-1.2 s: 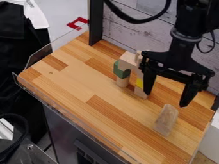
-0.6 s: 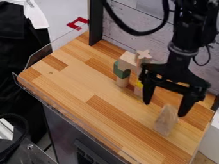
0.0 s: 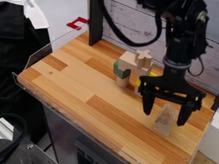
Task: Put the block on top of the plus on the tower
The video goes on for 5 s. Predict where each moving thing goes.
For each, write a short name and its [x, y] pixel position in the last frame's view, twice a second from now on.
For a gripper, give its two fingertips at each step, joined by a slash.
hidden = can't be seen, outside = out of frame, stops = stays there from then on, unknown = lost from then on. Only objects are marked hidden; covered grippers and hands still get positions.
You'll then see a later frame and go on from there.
wooden trapezoid block: [166, 121] [166, 121] [166, 121] [159, 120] [155, 98] [152, 70] [149, 53] [146, 46] [143, 47] [142, 48] [142, 47]
black robot gripper: [147, 114]/[180, 125] [148, 121]/[179, 132] [151, 127]/[176, 134] [145, 128]/[168, 134] [140, 106]/[164, 112] [137, 78]/[163, 85] [135, 61]/[161, 68] [132, 54]/[157, 60] [129, 54]/[153, 59] [128, 54]/[152, 59] [127, 54]/[151, 59]

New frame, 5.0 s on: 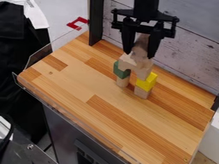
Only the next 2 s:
black robot gripper: [127, 54]/[151, 59] [123, 53]/[156, 60] [119, 50]/[155, 57] [116, 47]/[154, 54] [113, 70]/[152, 78]

